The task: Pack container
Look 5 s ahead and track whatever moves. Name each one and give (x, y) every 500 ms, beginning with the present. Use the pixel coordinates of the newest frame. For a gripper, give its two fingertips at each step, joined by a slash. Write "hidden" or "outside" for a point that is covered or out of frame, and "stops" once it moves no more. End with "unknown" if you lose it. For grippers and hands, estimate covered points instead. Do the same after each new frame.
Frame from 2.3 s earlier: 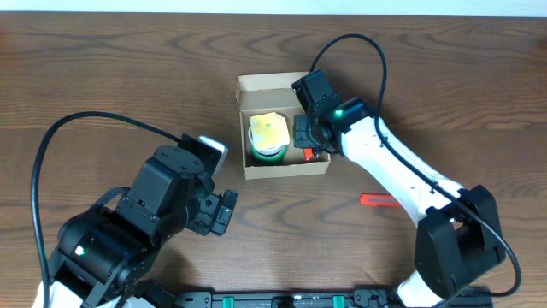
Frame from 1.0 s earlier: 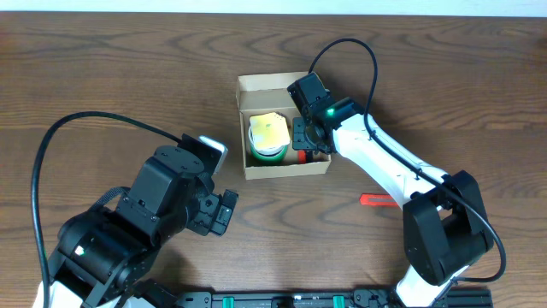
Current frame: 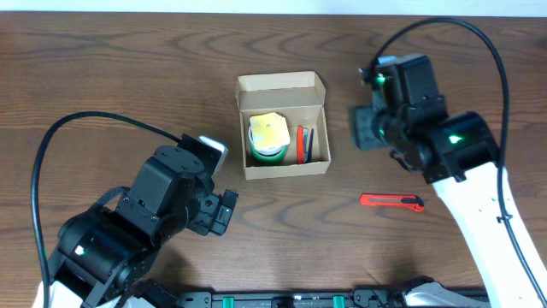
red utility knife: (391, 202) (391, 202) (391, 202) (391, 202) (391, 202) (391, 202) (389, 201) (384, 195) (375, 171) (365, 128) (336, 102)
robot's right gripper: (353, 122)/(384, 116) (359, 184)/(388, 163) (370, 216)/(389, 188) (378, 213)/(397, 184) (373, 213)/(391, 185) (372, 207)/(384, 189) (374, 198)/(379, 190) (373, 186)/(377, 181) (368, 171)/(374, 169) (362, 113)/(368, 112) (310, 85)/(316, 84)

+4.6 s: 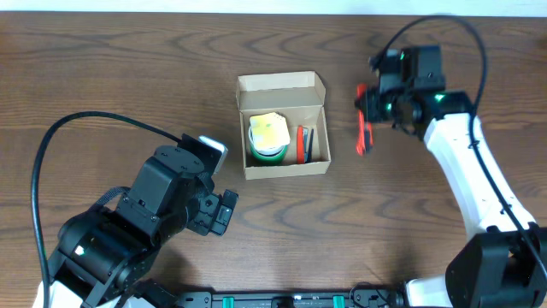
red utility knife: (363, 120) (330, 107) (310, 125) (312, 128) (312, 125) (306, 118) (301, 143) (292, 145) hidden hidden hidden
robot's right gripper: (360, 96)/(366, 96) (302, 92)/(308, 91) (306, 107)/(312, 106) (310, 110)/(316, 109) (306, 111)/(312, 109) (291, 104)/(295, 99) (281, 141)/(281, 135) (276, 145)/(275, 139) (278, 153)/(276, 147) (280, 163)/(273, 138) (284, 131)/(291, 97)

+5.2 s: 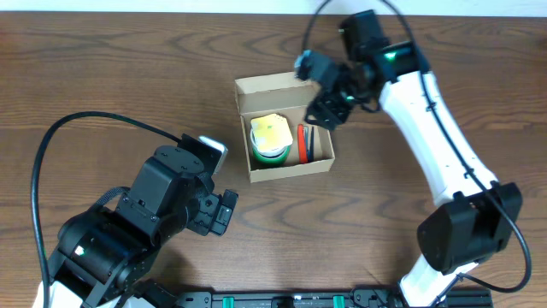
black correction tape dispenser: hidden hidden hidden (185, 183) (185, 183) (185, 183) (185, 183) (185, 183) (185, 183) (186, 184) (181, 157)
robot's left gripper: (187, 171)/(233, 194) (186, 168)/(233, 190) (140, 174)/(192, 170) (155, 174)/(199, 154) (171, 180)/(188, 139) (183, 195)/(189, 155) (187, 204)/(186, 166) (190, 203)/(187, 167) (193, 196)/(192, 176) (192, 198)/(193, 182) (177, 179)/(186, 165)
robot's right gripper: (309, 119)/(326, 96) (333, 146)/(362, 128) stops

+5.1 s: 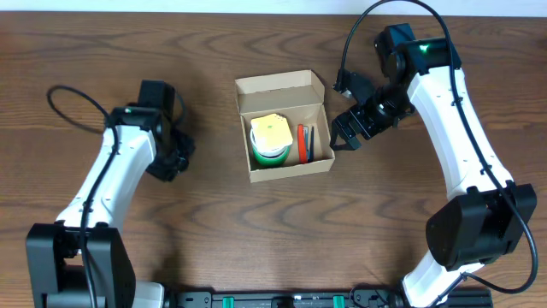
black correction tape dispenser: (179, 151) hidden hidden hidden hidden hidden (302, 141) stops
robot's left gripper: (174, 170)/(185, 156) (197, 127)/(214, 122) (263, 121)/(279, 126) (289, 125)/(304, 131) (300, 134)/(316, 140) (303, 136)/(319, 140) (300, 137)/(323, 142) (300, 129)/(331, 136) (249, 73)/(253, 71) (202, 77)/(202, 77) (234, 111)/(234, 110)
robot's right gripper: (333, 145)/(362, 128) (333, 145)/(362, 127) (339, 141)/(370, 123) (364, 128)/(401, 108) (368, 129)/(405, 109) (368, 129)/(405, 109) (368, 129)/(405, 109) (358, 127)/(393, 108) (355, 92)/(366, 86) (348, 78)/(348, 78) (329, 100)/(329, 100)

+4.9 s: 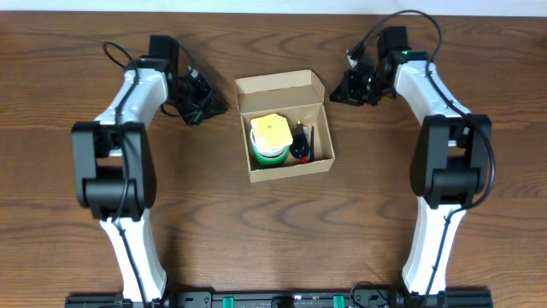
cardboard box with lid: (285, 127) (282, 121) (282, 107) (285, 99) (286, 105) (285, 116) (284, 126) (283, 131) stops
green tape roll: (270, 146) (269, 144) (267, 137) (267, 133) (268, 133) (268, 134) (268, 135) hidden hidden hidden hidden
yellow sticky note pad: (272, 132) (270, 130) (268, 123) (270, 118) hidden hidden hidden hidden hidden hidden hidden
robot's left gripper: (227, 110)/(228, 109) (246, 106)/(246, 106) (245, 83)/(246, 83) (242, 73)/(243, 73) (238, 63)/(238, 63) (227, 55)/(229, 55) (225, 81)/(226, 81) (234, 100)/(235, 100) (245, 131)/(246, 132) (245, 144)/(246, 144) (242, 147)/(243, 147)
robot's right gripper: (332, 98)/(332, 98) (310, 95)/(310, 95) (306, 81)/(306, 81) (312, 70)/(312, 70) (314, 56)/(314, 56) (314, 68)/(314, 68) (323, 77)/(323, 77) (316, 107)/(316, 107) (314, 141)/(314, 141) (316, 143)/(316, 143) (321, 140)/(321, 140)

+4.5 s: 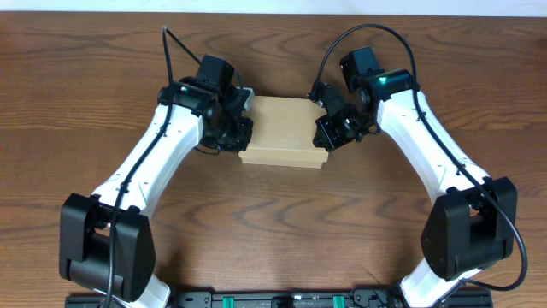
robot's left gripper: (245, 144)/(246, 144) (242, 147)/(243, 147) (236, 145)/(236, 145) (216, 169)/(217, 169) (204, 202)/(229, 211) (198, 202)/(237, 207) (188, 202)/(229, 206) (169, 174)/(211, 184) (172, 185)/(210, 191) stops
robot's right gripper: (316, 143)/(316, 143) (321, 140)/(321, 140) (321, 153)/(321, 153) (340, 156)/(340, 156) (336, 206)/(360, 196) (329, 210)/(367, 196) (329, 210)/(367, 196) (329, 210)/(367, 197) (329, 210)/(367, 197) (329, 211)/(367, 197) (335, 209)/(374, 193)

